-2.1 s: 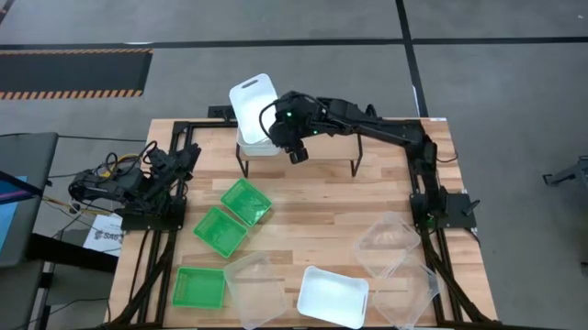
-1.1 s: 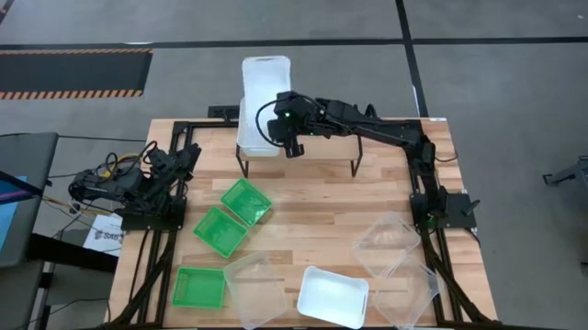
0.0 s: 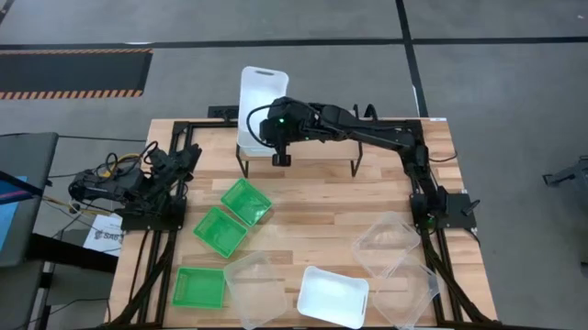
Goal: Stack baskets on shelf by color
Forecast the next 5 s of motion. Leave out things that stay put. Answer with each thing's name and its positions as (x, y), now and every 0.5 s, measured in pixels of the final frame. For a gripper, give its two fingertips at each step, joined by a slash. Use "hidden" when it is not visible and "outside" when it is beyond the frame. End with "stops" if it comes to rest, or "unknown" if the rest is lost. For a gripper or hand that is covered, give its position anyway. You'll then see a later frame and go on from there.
white plastic basket: (264, 102) (263, 105) (263, 109) (263, 112) (263, 115) (262, 119) stops
robot's right gripper: (265, 136)/(265, 136) (265, 139)/(265, 137) (265, 140)/(265, 138) (266, 139)/(266, 135) (270, 143)/(270, 140) (267, 146)/(266, 135) (288, 120)/(293, 106) (320, 146)/(327, 134) (341, 173)/(349, 160) (347, 200)/(357, 190) (340, 208)/(349, 198)

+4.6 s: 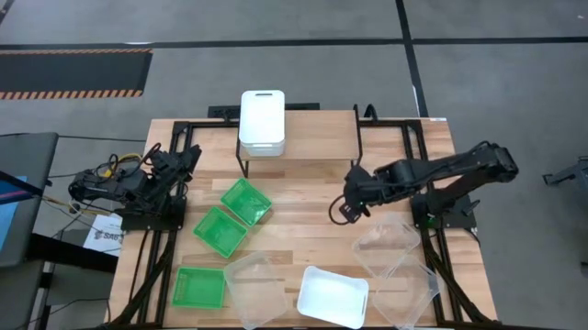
robot's left gripper: (201, 150)/(199, 146) (201, 150)/(199, 146) (201, 150)/(199, 147) (202, 151)/(200, 147) (203, 152)/(201, 149) (203, 153)/(202, 149) (205, 154)/(203, 151) (206, 156)/(205, 153) (210, 162)/(209, 160) (213, 168)/(212, 165) (214, 168)/(213, 166)
robot's right gripper: (347, 203)/(357, 193) (339, 209)/(348, 199) (339, 216)/(347, 205) (341, 226)/(348, 214) (340, 233)/(346, 220) (340, 233)/(345, 220) (339, 240)/(344, 226) (336, 242)/(340, 228) (329, 266)/(331, 252) (326, 279)/(328, 264) (328, 280)/(328, 265)

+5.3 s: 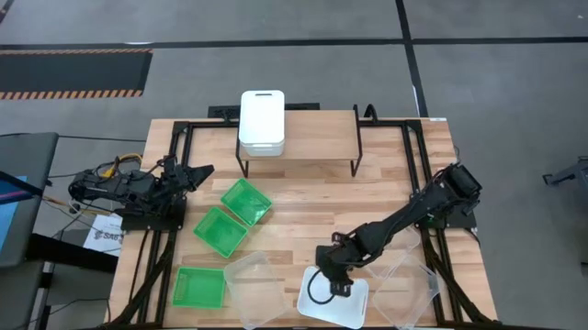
white plastic basket: (333, 297) (332, 296) (319, 269) (300, 211) (278, 138) (274, 120) (271, 102) (270, 98) (269, 103) (267, 106) (264, 106)
robot's right gripper: (329, 282)/(329, 267) (331, 277)/(333, 268) (321, 251)/(321, 251) (303, 200)/(303, 200) (280, 116)/(280, 116) (273, 94)/(273, 94) (277, 90)/(277, 90) (280, 98)/(281, 98) (281, 101)/(282, 101) stops

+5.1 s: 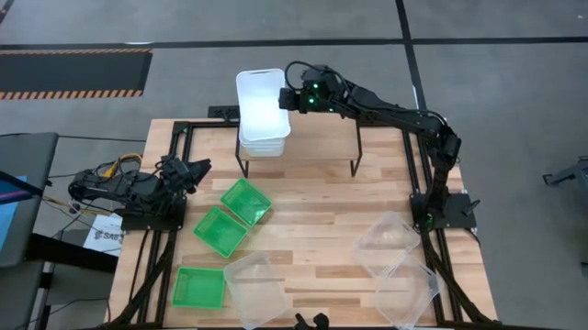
white plastic basket: (263, 106) (258, 106) (259, 109) (261, 112) (261, 113) (262, 112) (265, 110) (268, 108) (268, 110) (265, 118) (265, 118)
robot's right gripper: (278, 100)/(284, 101) (277, 99)/(285, 101) (275, 103)/(283, 104) (280, 96)/(287, 97) (267, 69)/(272, 68) (265, 77)/(270, 76) (267, 77)/(271, 76) (271, 68)/(276, 66) (277, 77)/(282, 75) (274, 86)/(278, 81) (271, 135)/(273, 124)

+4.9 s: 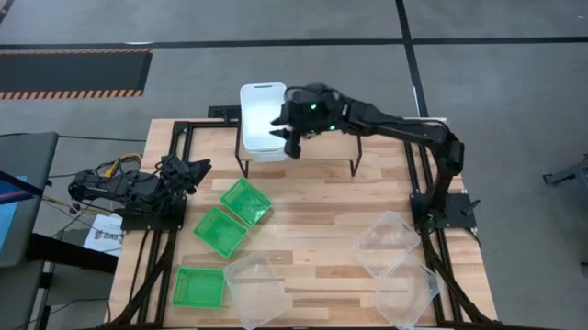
white plastic basket: (266, 126) (266, 126) (266, 126) (266, 126) (268, 123) (271, 120) (273, 123) (273, 123) (267, 122) (261, 122) (255, 120)
white plastic basket: (266, 132) (266, 132) (266, 132) (266, 132) (269, 129) (272, 126) (273, 128) (273, 128) (267, 128) (261, 127) (256, 126)
robot's right gripper: (270, 134)/(272, 124) (271, 144)/(273, 131) (278, 151)/(278, 139) (282, 150)/(282, 140) (282, 145)/(282, 144) (277, 133)/(277, 132) (282, 135)/(282, 132) (290, 111)/(292, 108) (305, 121)/(307, 120) (294, 109)/(295, 109) (283, 101)/(284, 100)

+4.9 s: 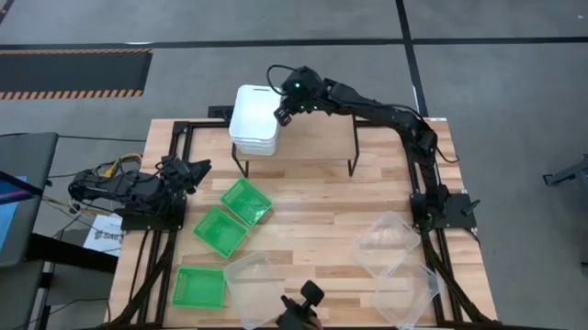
clear plastic basket: (386, 245) (386, 245) (386, 245) (386, 245) (386, 245) (386, 245) (386, 244) (369, 210) (341, 153) (316, 108) (304, 112)
robot's left gripper: (211, 166)/(210, 161) (211, 166)/(210, 161) (212, 164)/(208, 158) (197, 144)/(193, 141) (179, 129)/(176, 130) (190, 122)/(191, 127) (199, 119)/(203, 124) (194, 116)/(198, 121) (191, 114)/(195, 120) (192, 115)/(197, 121) (193, 118)/(199, 123)
robot's right gripper: (283, 102)/(283, 102) (315, 104)/(316, 102) (330, 170)/(339, 162) (336, 229)/(349, 223) (348, 247)/(361, 240) (367, 270)/(378, 261) (370, 271)/(378, 262) (356, 263)/(356, 262) (334, 190)/(334, 190) (323, 143)/(323, 143) (311, 145)/(311, 145)

